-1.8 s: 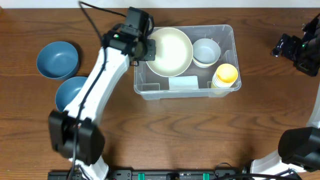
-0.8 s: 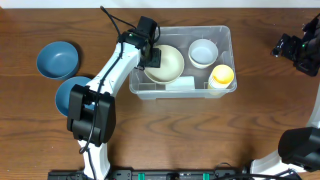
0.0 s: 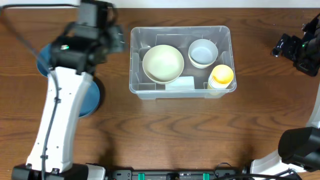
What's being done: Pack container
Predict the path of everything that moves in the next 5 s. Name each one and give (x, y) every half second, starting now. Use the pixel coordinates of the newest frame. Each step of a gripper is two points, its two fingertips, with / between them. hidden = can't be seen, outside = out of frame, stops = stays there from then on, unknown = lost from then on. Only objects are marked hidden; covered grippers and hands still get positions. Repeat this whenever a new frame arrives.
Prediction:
blue bowl: (58, 60) (58, 60) (58, 60) (57, 64) (57, 69) (53, 62) (77, 44) (140, 36) (157, 52) (163, 63) (163, 63)
blue bowl: (78, 97) (78, 97) (78, 97) (80, 100) (85, 105) stops
robot's left gripper: (90, 40)/(112, 35) (52, 48)/(75, 37) (62, 62)/(83, 54) (73, 67)/(82, 63) (77, 64)/(77, 63) (69, 51)/(70, 50) (102, 28)/(102, 27) (166, 50)/(167, 51) (174, 63)/(175, 64) (168, 59)/(179, 68) (109, 59)/(127, 60)

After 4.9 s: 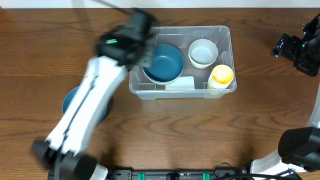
blue bowl: (85, 105) (85, 105) (85, 105) (84, 103) (80, 88) (75, 74) (104, 58) (141, 41) (162, 55) (163, 62) (163, 62)
robot's left gripper: (124, 52)/(141, 55) (91, 87)/(107, 82) (98, 101)/(112, 95) (106, 102)/(108, 101) (106, 100)/(107, 100) (97, 67)/(98, 67) (129, 56)/(129, 57) (165, 58)/(165, 58) (177, 71)/(178, 71) (172, 66)/(177, 71) (143, 61)/(157, 68)

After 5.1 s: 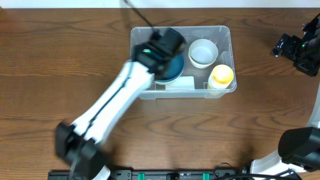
yellow-topped cup stack: (221, 78) (221, 78) (221, 78) (221, 78) (221, 78) (221, 78) (221, 78) (220, 78) (220, 78) (220, 77) (209, 75)
robot's left gripper: (133, 58)/(151, 64) (74, 74)/(104, 63) (75, 79)/(104, 66) (70, 78)/(97, 63) (56, 85)/(80, 65) stops
robot's right gripper: (271, 52)/(296, 67) (272, 50)/(296, 64) (261, 49)/(282, 65) (226, 61)/(250, 70) (214, 73)/(241, 80) (205, 79)/(231, 78) (204, 75)/(228, 69) (203, 86)/(213, 83) (208, 85)/(209, 84) (209, 82)/(210, 82) (201, 75)/(202, 75)

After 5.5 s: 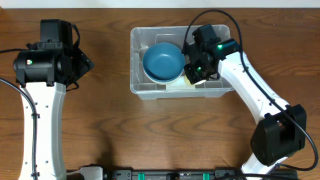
robot's left gripper: (56, 85)/(81, 66) (56, 86)/(81, 66) (56, 86)/(81, 66) (57, 86)/(81, 66) (58, 87)/(82, 68) (58, 87)/(82, 68) (58, 87)/(82, 68) (58, 87)/(82, 68) (49, 93)/(74, 70) (26, 111)/(48, 88) (67, 100)/(86, 88)
robot's right gripper: (188, 77)/(189, 77) (189, 83)/(190, 83) (182, 85)/(198, 79) (181, 75)/(197, 68) (181, 67)/(199, 59) (199, 49)/(223, 46) (249, 49)/(275, 62) (264, 52)/(290, 67) stops

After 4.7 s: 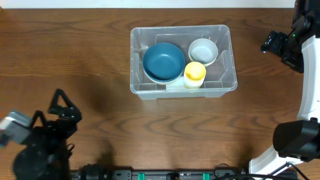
robot's left gripper: (42, 109)/(62, 90) (79, 101)/(96, 91) (87, 101)/(107, 96) (88, 104)/(110, 99) stops
robot's right gripper: (265, 52)/(290, 66) (265, 51)/(290, 66) (265, 51)/(290, 66) (265, 51)/(290, 66) (265, 51)/(290, 66) (265, 51)/(290, 66) (265, 51)/(290, 66) (246, 49)/(273, 61) (211, 21)/(240, 26) (232, 54)/(261, 57) (239, 82)/(267, 85)

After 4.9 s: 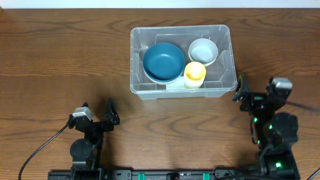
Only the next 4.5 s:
robot's right gripper: (240, 77)/(268, 80) (237, 94)/(263, 97) (233, 99)/(259, 101) (228, 101)/(255, 99) stops

